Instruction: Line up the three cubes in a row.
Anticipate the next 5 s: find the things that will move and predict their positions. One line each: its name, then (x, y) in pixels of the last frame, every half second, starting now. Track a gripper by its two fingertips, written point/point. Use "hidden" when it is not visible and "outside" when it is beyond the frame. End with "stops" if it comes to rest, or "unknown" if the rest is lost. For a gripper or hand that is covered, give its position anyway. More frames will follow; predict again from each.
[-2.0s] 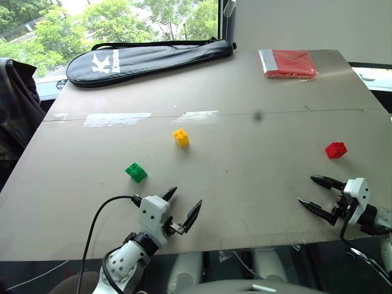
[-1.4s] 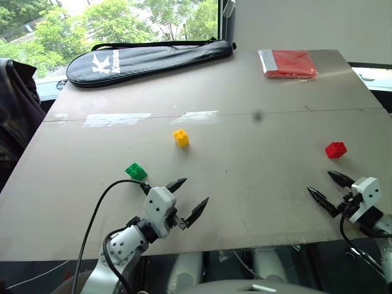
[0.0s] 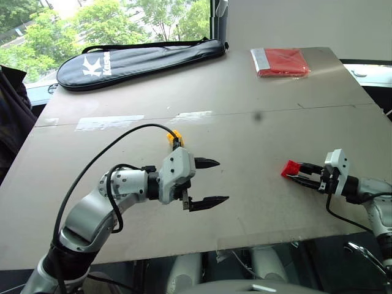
red cube: (291, 170) (279, 172) (273, 170) (278, 171) stops
green cube: hidden hidden (135, 173) (135, 173) (135, 173) (135, 173) (135, 173) (136, 173) (140, 172) (143, 172) (216, 165)
left gripper: (220, 164)/(229, 197) (216, 166)/(225, 200) (213, 167)/(221, 202) (209, 167)/(219, 200) (182, 161)/(203, 184) (130, 168)/(157, 182) (121, 171)/(144, 185) (129, 168)/(148, 184) (134, 170)/(149, 181) (140, 172)/(151, 178) (214, 162)/(219, 174)
right gripper: (295, 164)/(287, 175) (281, 165)/(277, 178) (273, 161)/(272, 176) (274, 155)/(276, 181) (287, 150)/(288, 178) (299, 147)/(300, 175) (295, 147)/(295, 176) (291, 153)/(294, 184) (292, 151)/(296, 184) (293, 149)/(299, 185) (297, 154)/(301, 187)

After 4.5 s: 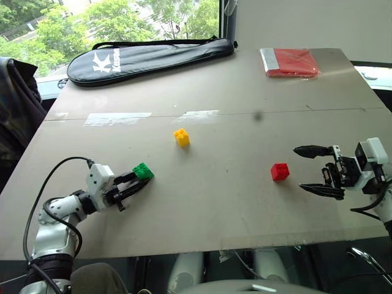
green cube: (143, 172) (216, 165) (241, 168) (251, 173) stops
yellow cube: (181, 138) (181, 138) (181, 138) (181, 138) (181, 138) (181, 138) (181, 138) (181, 138) (183, 141) (201, 155) (226, 171)
left gripper: (140, 172)/(151, 178) (214, 162)/(219, 174) (239, 163)/(243, 176) (249, 168)/(252, 181) (250, 164)/(254, 181) (229, 149)/(238, 171) (175, 128)/(194, 143) (168, 132)/(183, 147) (179, 137)/(192, 149) (199, 152)/(209, 161) (224, 167)/(232, 180)
right gripper: (293, 149)/(299, 185) (297, 154)/(301, 187) (308, 164)/(308, 194) (312, 165)/(310, 194) (313, 165)/(311, 194) (313, 162)/(310, 191) (312, 154)/(309, 183) (310, 151)/(306, 180) (309, 152)/(305, 182) (311, 157)/(307, 187) (314, 161)/(309, 191)

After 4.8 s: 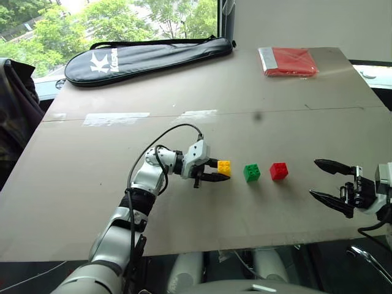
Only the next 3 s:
yellow cube: (224, 169) (228, 175) stops
left gripper: (222, 164)/(230, 178) (227, 170)/(235, 184) (233, 165)/(235, 192) (223, 162)/(228, 187) (223, 161)/(229, 187) (205, 169)/(217, 191) (186, 176)/(203, 196)
right gripper: (314, 160)/(309, 190) (315, 162)/(309, 192) (314, 158)/(307, 188) (314, 162)/(307, 190) (314, 160)/(307, 189) (316, 169)/(308, 194) (319, 178)/(309, 200)

